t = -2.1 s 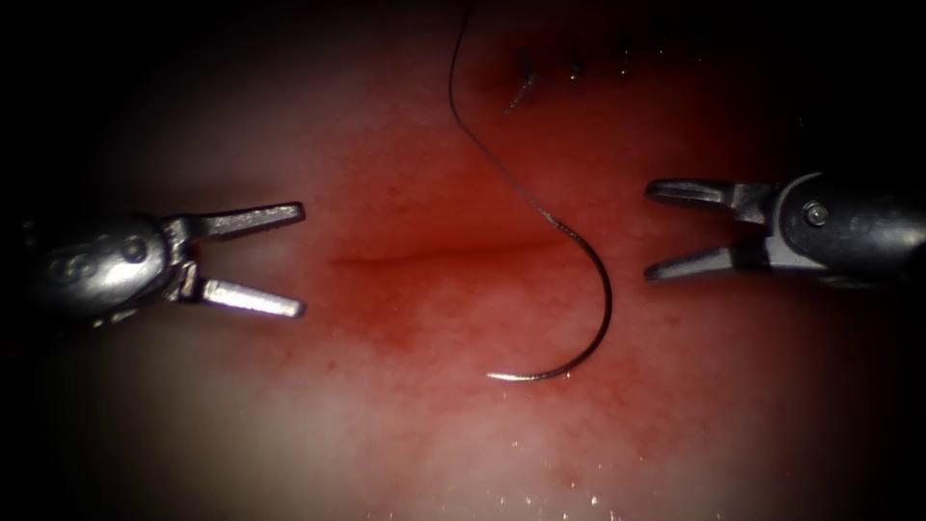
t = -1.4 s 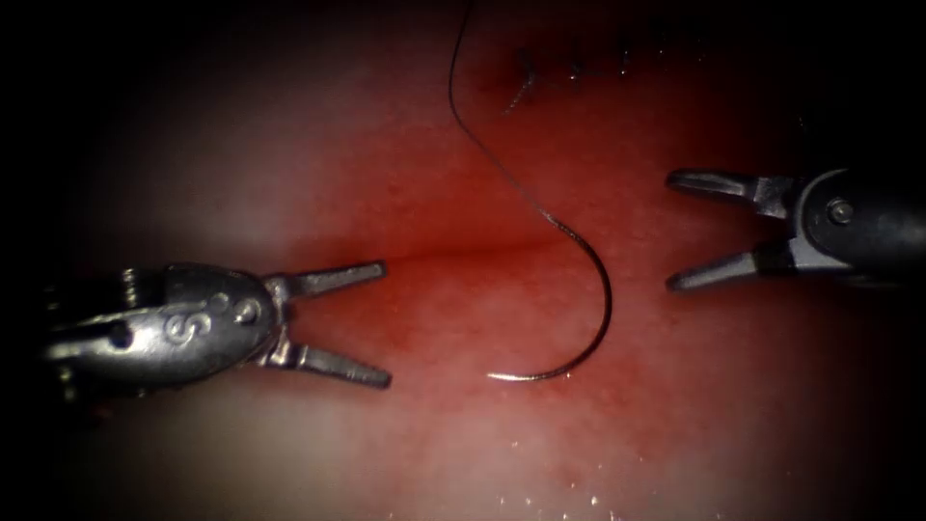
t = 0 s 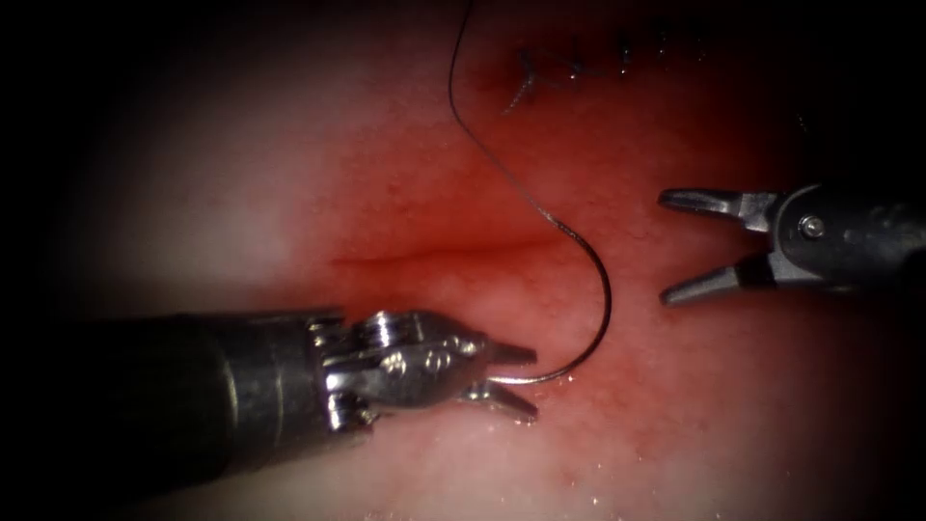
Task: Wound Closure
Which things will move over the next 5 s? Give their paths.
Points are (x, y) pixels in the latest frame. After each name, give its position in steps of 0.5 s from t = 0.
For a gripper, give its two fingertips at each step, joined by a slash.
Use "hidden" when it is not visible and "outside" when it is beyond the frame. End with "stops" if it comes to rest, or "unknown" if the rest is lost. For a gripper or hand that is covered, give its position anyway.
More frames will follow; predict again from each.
curved suture needle: (573, 310) (544, 280) (515, 250) (492, 227) (486, 232) (474, 229) (465, 227) (457, 232) (450, 238) (446, 240) (439, 229)
teal suture thread: (470, 123) (457, 95) (443, 67) (434, 47) (431, 52) (402, 54) (380, 65) (383, 73) (388, 80) (357, 101) (297, 117)
left gripper: (535, 357)/(535, 415) (495, 338)/(496, 383) (455, 319)/(457, 351) (422, 305)/(425, 326) (418, 295)/(419, 340) (411, 234)/(419, 362) (420, 176)/(435, 360) (446, 192)/(448, 342) (470, 218)/(461, 326) (489, 252)/(479, 304) (495, 249)/(493, 267)
right gripper: (660, 198)/(661, 298) (621, 169)/(619, 255) (581, 140)/(576, 211) (535, 121)/(526, 179) (485, 138)/(474, 179) (477, 147)/(473, 169) (474, 146)/(476, 175) (470, 146)/(477, 179) (467, 146)/(476, 183) (460, 151)/(471, 189) (441, 125)/(451, 191)

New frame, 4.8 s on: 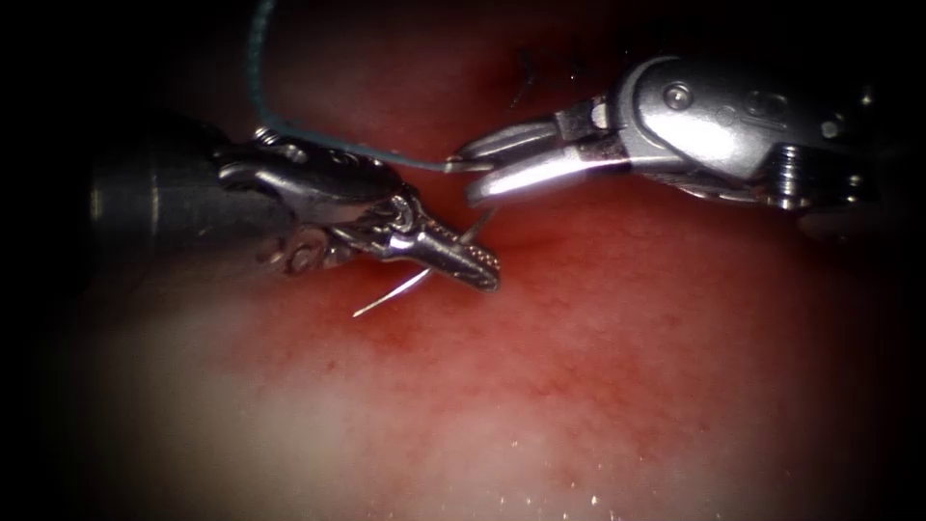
curved suture needle: (443, 240) (434, 211) (426, 207) (421, 209) (425, 206) (426, 190) (398, 179) (396, 168) (404, 161) (389, 168) (382, 167)
teal suture thread: (301, 127) (292, 101) (255, 105) (221, 140) (252, 177) (357, 166) (357, 156) (333, 174) (333, 188) (321, 200) (319, 211)
left gripper: (499, 265)/(495, 282) (489, 226)/(489, 243) (483, 212)/(484, 230) (480, 209)/(483, 226) (442, 207)/(462, 246) (315, 208)/(362, 310) (300, 241)/(332, 328) (360, 298)/(376, 344) (401, 336)/(409, 373) (396, 344)/(407, 384) (394, 346)/(406, 385)
right gripper: (451, 158)/(469, 195) (425, 77)/(425, 185) (419, 69)/(403, 146) (402, 77)/(383, 128) (392, 83)/(377, 120) (391, 76)/(380, 109) (356, 82)/(351, 110) (349, 82)/(344, 110) (354, 78)/(352, 106) (339, 88)/(336, 116) (330, 89)/(328, 117)

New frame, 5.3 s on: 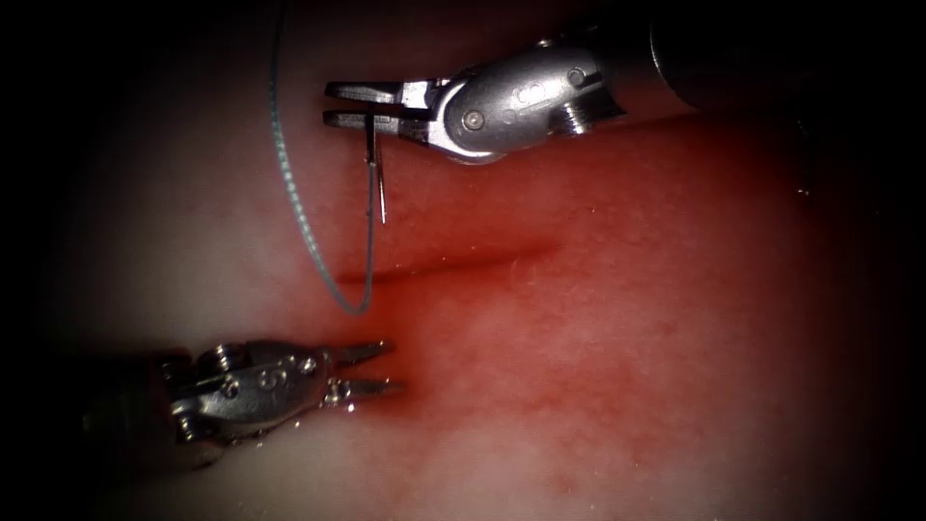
curved suture needle: (378, 166) (372, 159) (370, 159) (371, 176) (372, 204) (373, 225) (371, 213) (367, 197) (356, 182) (359, 177) (357, 209)
teal suture thread: (317, 217) (308, 212) (303, 219) (308, 233) (317, 248) (318, 257) (300, 228) (283, 182) (243, 94) (275, 54) (254, 76)
right gripper: (326, 90)/(324, 117) (320, 80)/(317, 109) (317, 85)/(316, 113) (319, 111)/(319, 139) (324, 148)/(322, 175) (327, 176)/(324, 204) (325, 165)/(320, 192) (318, 147)/(313, 174) (311, 130)/(304, 153) (314, 135)/(308, 152) (312, 166)/(306, 185)

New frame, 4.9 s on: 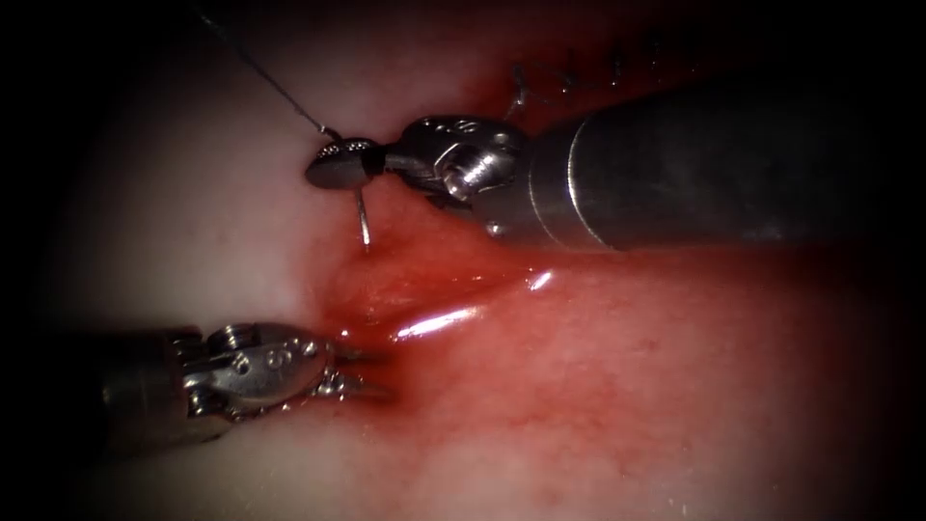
curved suture needle: (357, 200) (357, 248) (357, 285) (359, 289) (365, 275) (363, 272) (360, 272) (366, 305) (376, 310) (381, 292) (386, 285)
teal suture thread: (258, 68) (242, 105) (204, 203) (173, 265) (215, 172) (227, 152) (262, 102) (298, 126) (324, 128) (331, 111) (333, 101)
left gripper: (385, 357)/(392, 395) (376, 360)/(386, 398) (371, 361)/(380, 398) (372, 358)/(378, 396) (371, 357)/(377, 395) (368, 359)/(372, 397) (359, 364)/(359, 400) (342, 366)/(347, 403) (347, 360)/(353, 399) (360, 342)/(367, 386) (375, 334)/(383, 378)
right gripper: (311, 158)/(305, 177) (314, 199)/(306, 216) (309, 228)/(303, 265) (297, 197)/(294, 270) (302, 139)/(299, 226) (298, 149)/(297, 223) (296, 174)/(290, 198) (314, 220)/(308, 239) (349, 209)/(343, 236) (404, 148)/(396, 196) (435, 116)/(427, 170)

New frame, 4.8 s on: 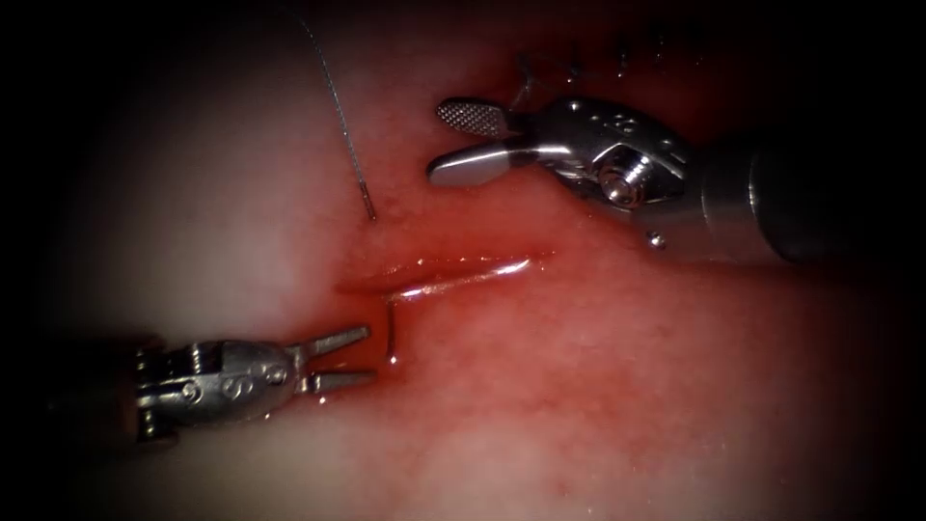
curved suture needle: (385, 281) (387, 291) (389, 301) (390, 301) (388, 257) (385, 213) (390, 182) (424, 199) (431, 212) (428, 201) (435, 227)
teal suture thread: (336, 101) (328, 101) (321, 101) (318, 104) (328, 119) (339, 133) (351, 146) (367, 155) stops
left gripper: (368, 331)/(376, 378) (386, 339)/(392, 377) (405, 346)/(408, 377) (419, 344)/(421, 369) (419, 304)/(422, 332) (419, 265)/(422, 295) (425, 238)/(429, 269) (460, 260)/(463, 291) (466, 278)/(470, 307) (418, 289)/(422, 385) (365, 308)/(365, 326)
right gripper: (437, 111)/(428, 172) (432, 122)/(425, 166) (427, 132)/(422, 160) (424, 141)/(422, 156) (432, 144)/(432, 162) (439, 148)/(443, 169) (441, 155)/(445, 176) (415, 175)/(413, 190) (392, 184)/(389, 195) (385, 162)/(381, 173) (391, 156)/(389, 177)

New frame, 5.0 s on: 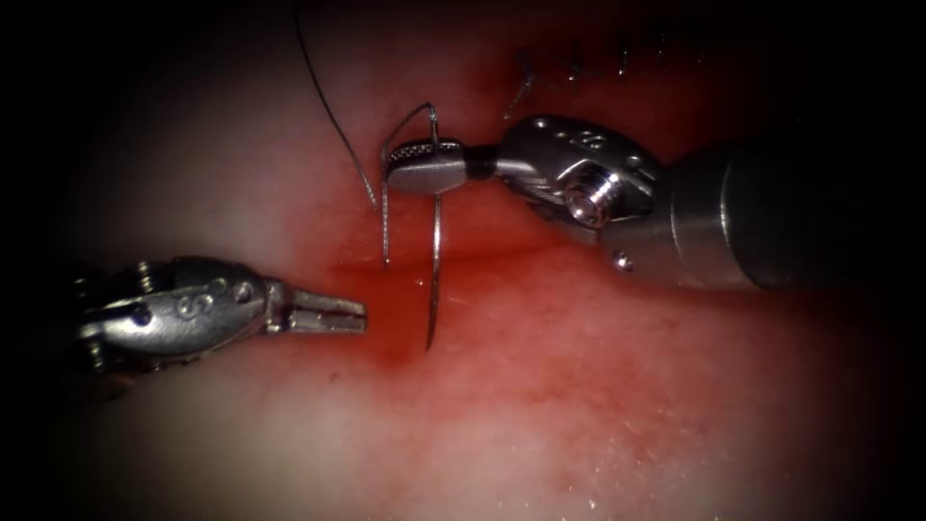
curved suture needle: (435, 227) (441, 230) (433, 223) (424, 216) (403, 238) (383, 262) (381, 263) (383, 258) stops
teal suture thread: (370, 153) (370, 153) (362, 158) (354, 162) (346, 162) (340, 148) stops
left gripper: (365, 308)/(365, 326) (382, 263)/(379, 274) (385, 276)/(378, 290) (388, 289)/(378, 307) (376, 286)/(366, 316) (348, 280)/(340, 327) (352, 307)/(348, 352) (365, 343)/(365, 382) (378, 378)/(382, 411) (383, 380)/(385, 412) (388, 382)/(388, 413)
right gripper: (391, 156)/(389, 177) (396, 139)/(394, 164) (391, 122)/(387, 149) (386, 106)/(380, 135) (361, 133)/(356, 161) (340, 174)/(335, 201) (336, 180)/(333, 207) (338, 177)/(336, 204) (339, 174)/(339, 201) (340, 170)/(337, 197) (341, 166)/(336, 193)

